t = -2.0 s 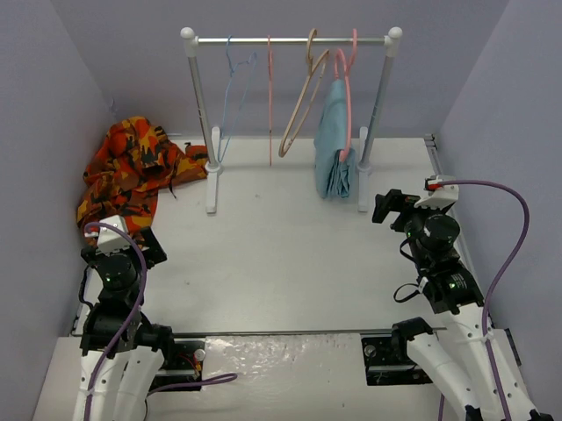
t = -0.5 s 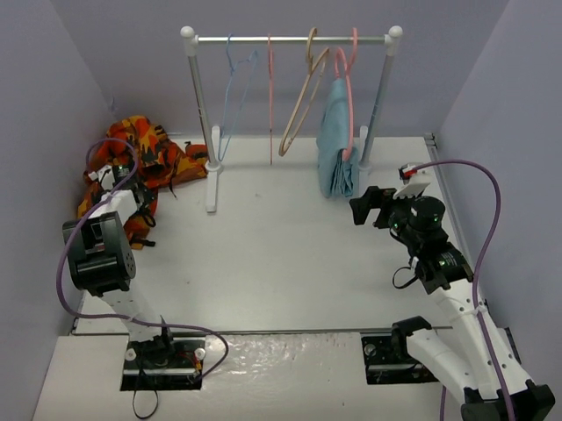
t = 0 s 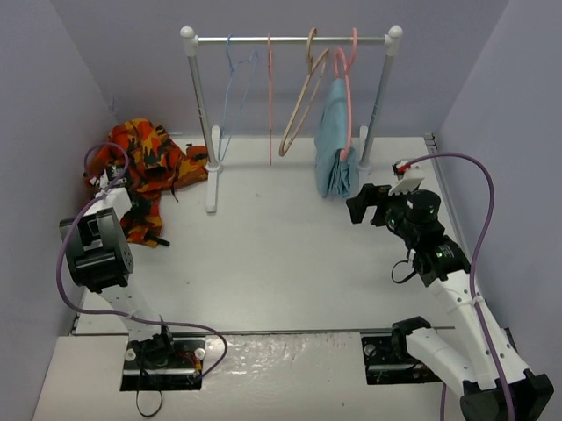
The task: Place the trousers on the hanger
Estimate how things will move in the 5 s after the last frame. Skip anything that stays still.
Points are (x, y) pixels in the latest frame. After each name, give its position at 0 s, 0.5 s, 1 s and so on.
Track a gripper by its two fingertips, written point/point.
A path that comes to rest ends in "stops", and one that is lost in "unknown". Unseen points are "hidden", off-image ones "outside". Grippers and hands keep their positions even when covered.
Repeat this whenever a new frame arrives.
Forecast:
orange camouflage trousers: (137, 177) (209, 239) (243, 263) (249, 268) (251, 267) (265, 264) (319, 253) (330, 251) stops
pink plastic hanger with light blue garment: (338, 127) (338, 127) (338, 127) (338, 127) (338, 127) (341, 126) (354, 122) stops
robot's left gripper: (147, 216)/(148, 215) (242, 219)/(247, 216) (247, 232)/(268, 224) (235, 245)/(261, 242) (256, 255)/(271, 256) (233, 236)/(233, 236) (178, 237)/(178, 237) (141, 249)/(141, 249) (140, 255)/(162, 240) (183, 238)/(207, 232) (181, 238)/(205, 232)
robot's right gripper: (347, 201)/(377, 198) (342, 190)/(371, 189) (314, 213)/(340, 211) (299, 248)/(325, 249) (305, 257)/(319, 258) (345, 236)/(346, 237) (402, 203)/(403, 203) (412, 204)/(413, 205) (383, 195)/(401, 204) (348, 207)/(364, 214) (348, 209)/(354, 212)

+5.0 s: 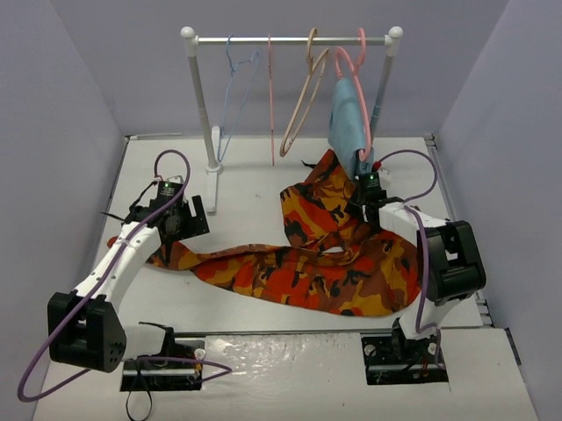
orange camouflage trousers: (330, 252) (327, 256) (309, 254) (307, 254) (307, 254) (307, 254) (296, 255) (280, 255) (280, 255) (285, 258) (291, 260)
blue wire hanger: (236, 95) (235, 95) (234, 95) (237, 95) (236, 95) (234, 95) (230, 96) (224, 95) (234, 94) stops
thin pink wire hanger: (270, 98) (266, 98) (271, 96) (273, 96) (285, 96) (297, 96) (287, 97) stops
beige plastic hanger: (306, 93) (299, 92) (306, 92) (311, 92) (321, 93) (331, 93) (315, 93) stops
pink plastic hanger with light blue garment: (351, 122) (334, 125) (340, 114) (347, 115) (348, 118) (350, 121) (342, 120) stops
robot's left gripper: (180, 238)/(205, 232) (172, 236)/(198, 228) (172, 235)/(197, 227) (216, 224)/(239, 221) (265, 213)/(287, 220) (269, 215)/(271, 216) (228, 201)/(228, 201) (180, 210)/(181, 210) (149, 218)/(149, 218) (142, 220)/(142, 220) (136, 210)/(156, 199)
robot's right gripper: (348, 209)/(353, 212) (266, 209)/(266, 209) (235, 253)/(251, 238) (325, 214)/(347, 214) (347, 218)/(371, 224) (348, 220)/(371, 226) (348, 220)/(370, 226) (346, 222)/(369, 229) (346, 225)/(367, 233) (399, 231)/(415, 247) (374, 213)/(396, 226)

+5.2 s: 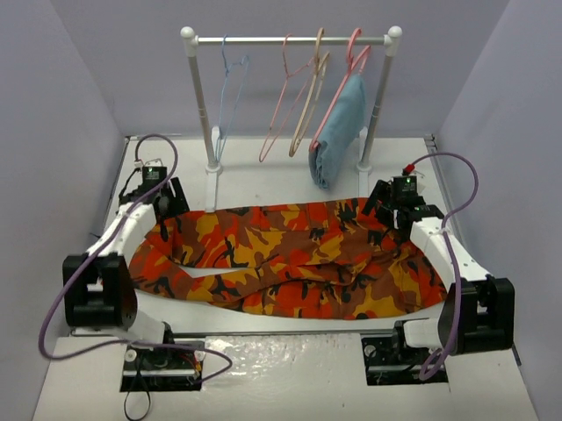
orange camouflage trousers: (294, 261) (294, 261) (291, 261) (287, 261) (286, 262) (286, 262) (286, 262) (286, 261) (287, 262) (288, 258) (292, 247)
robot's left gripper: (160, 217)/(180, 210) (166, 230)/(177, 228) (164, 233)/(164, 233) (112, 253)/(115, 250) (126, 246)/(138, 229) (135, 234)/(151, 216) (136, 233)/(152, 215) (143, 226)/(160, 209) (150, 224)/(153, 221) (149, 224)/(149, 224) (157, 199)/(157, 199)
robot's right gripper: (366, 211)/(390, 223) (362, 214)/(387, 225) (362, 214)/(386, 225) (362, 214)/(386, 225) (362, 209)/(386, 220) (386, 189)/(406, 205) (385, 198)/(404, 213) (390, 202)/(402, 211) (396, 207)/(399, 209) (402, 205)/(402, 205) (422, 171)/(422, 171)

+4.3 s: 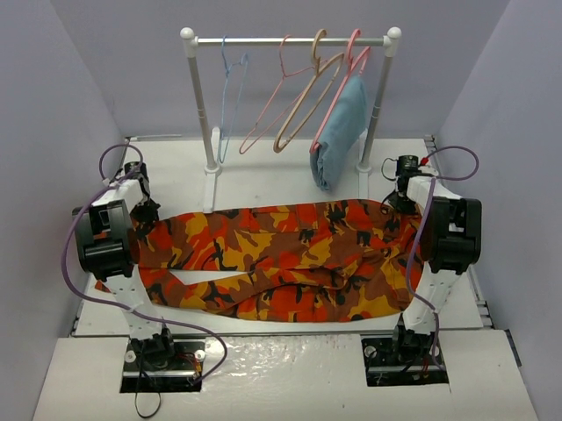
orange camouflage trousers: (287, 262) (291, 250) (295, 239) (297, 233) (297, 235) (297, 235) (296, 235) (295, 235) (292, 234) (289, 233) (286, 234)
robot's left gripper: (150, 223)/(150, 223) (148, 208)/(148, 208) (172, 185)/(172, 185) (161, 175)/(175, 166) (165, 233)/(186, 222) (166, 263)/(183, 254) (173, 256)/(174, 255) (152, 252)/(152, 252) (129, 239)/(129, 239) (129, 230)/(129, 230) (122, 235)/(130, 227)
robot's right gripper: (398, 208)/(398, 208) (417, 179)/(417, 179) (426, 171)/(426, 171) (434, 160)/(446, 170) (380, 182)/(401, 195) (354, 224)/(376, 233) (354, 223)/(376, 231) (355, 223)/(377, 231) (364, 224)/(386, 234) (386, 223)/(406, 237) (406, 237)/(422, 255)

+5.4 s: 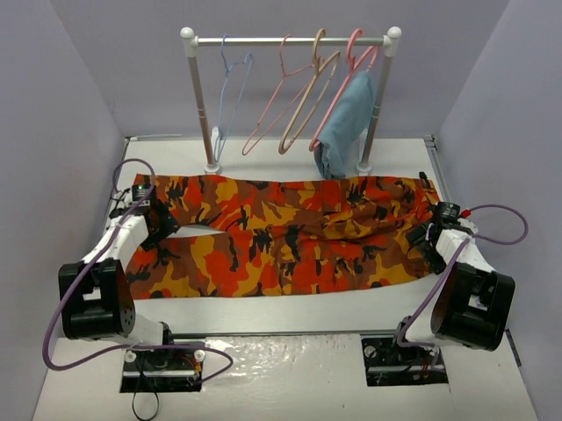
orange camouflage trousers: (286, 234) (286, 234) (286, 237) (285, 238) (284, 239) (284, 239) (284, 241) (284, 243) stops
robot's left gripper: (158, 244)/(173, 233) (167, 253)/(181, 243) (161, 256)/(175, 245) (186, 229)/(206, 223) (291, 233)/(310, 241) (331, 274)/(344, 288) (333, 284)/(344, 299) (334, 289)/(345, 304) (285, 234)/(302, 242) (199, 213)/(218, 209) (168, 207)/(185, 199)
robot's right gripper: (412, 245)/(428, 266) (424, 258)/(424, 258) (438, 253)/(442, 260) (408, 195)/(430, 213) (379, 189)/(399, 199) (371, 199)/(391, 207) (375, 189)/(394, 197) (378, 181)/(398, 191) (385, 187)/(407, 200) (385, 194)/(406, 208) (396, 199)/(415, 213)

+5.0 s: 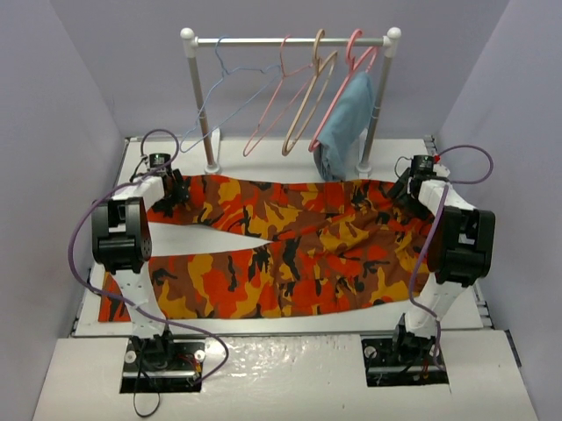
orange camouflage trousers: (284, 246) (283, 246) (281, 247) (281, 247) (281, 246) (284, 232) stops
robot's left gripper: (169, 207)/(186, 200) (155, 214)/(170, 204) (148, 223)/(163, 210) (154, 234)/(172, 219) (179, 283)/(197, 268) (172, 239)/(188, 225) (135, 263)/(152, 240) (131, 282)/(146, 259) (136, 266)/(136, 266) (140, 255)/(140, 255) (143, 255)/(143, 255)
robot's right gripper: (395, 198)/(414, 213) (404, 198)/(421, 213) (408, 197)/(426, 213) (413, 199)/(432, 220) (397, 233)/(414, 254) (398, 229)/(414, 249) (401, 215)/(420, 238) (391, 218)/(412, 240) (396, 219)/(415, 242) (418, 246)/(434, 273) (420, 256)/(434, 281)

